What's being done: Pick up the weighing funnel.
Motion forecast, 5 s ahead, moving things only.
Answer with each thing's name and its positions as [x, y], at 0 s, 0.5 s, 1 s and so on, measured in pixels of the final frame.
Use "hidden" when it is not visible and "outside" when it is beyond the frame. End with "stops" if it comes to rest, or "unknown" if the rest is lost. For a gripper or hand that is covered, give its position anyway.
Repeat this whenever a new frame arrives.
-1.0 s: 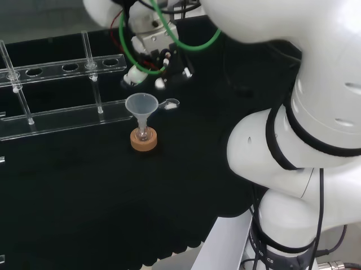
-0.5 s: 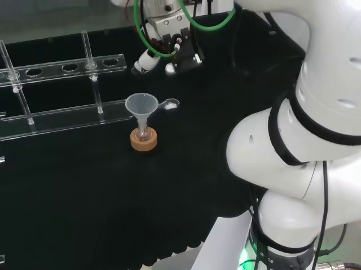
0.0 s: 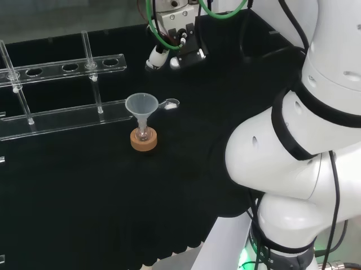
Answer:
robot's hand: [147, 49] [148, 40] [157, 63] [166, 78] [170, 88] [171, 96] [168, 101] [168, 101] [170, 104] stops

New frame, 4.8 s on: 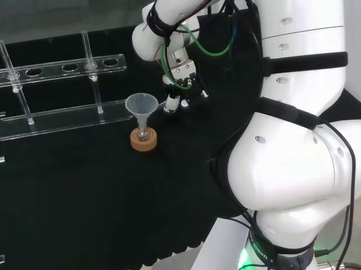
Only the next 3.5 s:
clear glass weighing funnel with white powder: [166, 105] [166, 105] [165, 106] [165, 106] [168, 100] [170, 95] [174, 87] [177, 78]
robot's hand: [170, 106] [171, 106] [171, 106] [171, 108] [174, 100] [178, 96] [182, 90] [186, 82]

